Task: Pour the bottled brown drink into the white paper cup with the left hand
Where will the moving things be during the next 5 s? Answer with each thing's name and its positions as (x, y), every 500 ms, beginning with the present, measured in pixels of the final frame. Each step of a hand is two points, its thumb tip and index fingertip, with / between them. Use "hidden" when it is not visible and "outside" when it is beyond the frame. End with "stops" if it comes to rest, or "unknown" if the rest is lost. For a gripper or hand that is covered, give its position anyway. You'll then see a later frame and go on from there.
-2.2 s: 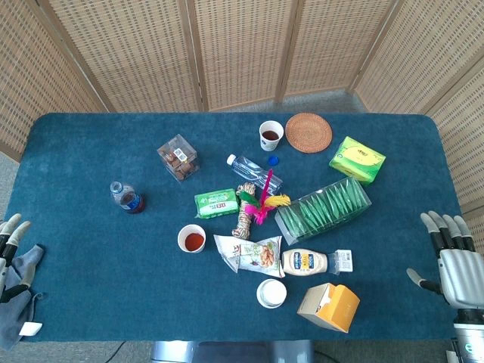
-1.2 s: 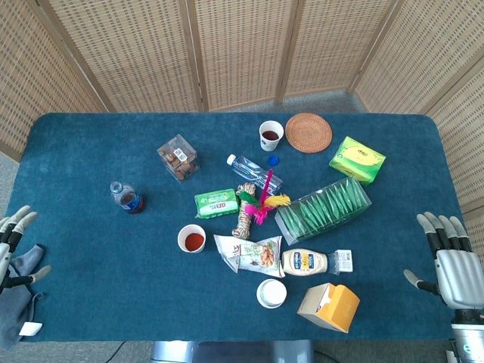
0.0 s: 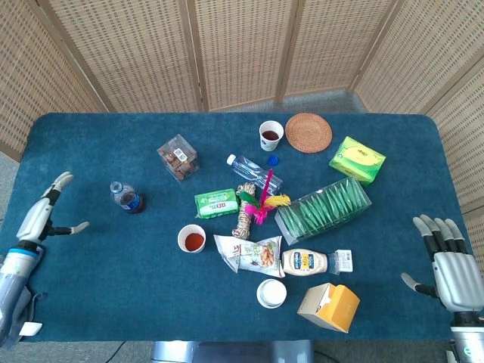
plastic bottle of brown drink: (128, 198) (128, 198) (128, 198) (128, 197) (128, 197) (127, 198) (122, 198) (124, 199) (135, 201) (148, 202) (166, 205)
left robot hand: (88, 223)/(73, 176) (110, 218)/(97, 172) (126, 213)/(115, 167) (133, 210)/(122, 166) (137, 206)/(127, 166) (135, 205)/(135, 184) (130, 206)/(131, 185) (132, 211)/(138, 189) (143, 211)/(153, 191) (155, 210)/(168, 192) (171, 216)/(185, 199)

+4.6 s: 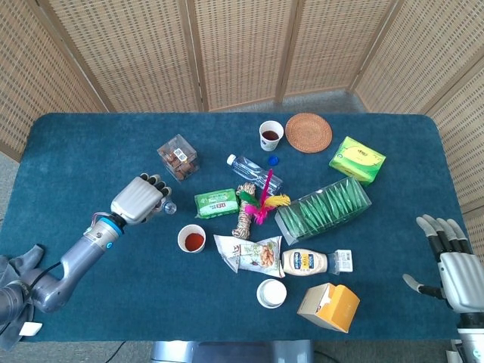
plastic bottle of brown drink: (152, 202) (170, 206) (174, 208) (171, 209) (170, 207) (170, 205) (172, 205) (173, 207) (168, 208) (155, 206) (125, 200)
left robot hand: (159, 209)/(171, 191) (174, 218)/(188, 201) (179, 220)/(194, 206) (176, 221)/(193, 208) (175, 220)/(193, 210) (175, 218)/(194, 212) (177, 218)/(196, 212) (178, 220)/(197, 213) (172, 220)/(190, 210) (160, 219)/(174, 202) (133, 212)/(138, 188)
right robot hand: (403, 275)/(417, 219) (406, 275)/(421, 218) (407, 275)/(423, 217) (408, 274)/(423, 217) (407, 274)/(423, 217) (407, 275)/(423, 217) (407, 275)/(422, 217) (406, 275)/(422, 218) (404, 276)/(419, 218) (401, 277)/(413, 220) (395, 279)/(403, 223)

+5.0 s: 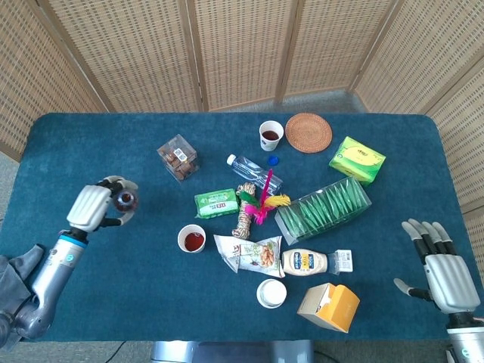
plastic bottle of brown drink: (125, 200) (104, 195) (116, 192) (123, 192) (127, 194) (128, 196) (128, 197) (127, 197) (132, 198) stops
left robot hand: (133, 212)/(138, 188) (115, 203)/(110, 179) (126, 197)/(121, 176) (132, 197)/(129, 178) (136, 200)/(130, 174) (137, 202)/(123, 168) (136, 204)/(121, 168) (136, 208)/(120, 168) (135, 210)/(118, 169) (129, 217)/(113, 175) (95, 231)/(81, 185)
right robot hand: (395, 279)/(403, 223) (391, 280)/(398, 225) (392, 280)/(399, 224) (392, 280)/(399, 224) (392, 280)/(399, 224) (392, 280)/(399, 224) (392, 280)/(399, 224) (391, 281)/(397, 224) (390, 281)/(396, 225) (389, 283)/(395, 226) (386, 285)/(390, 229)

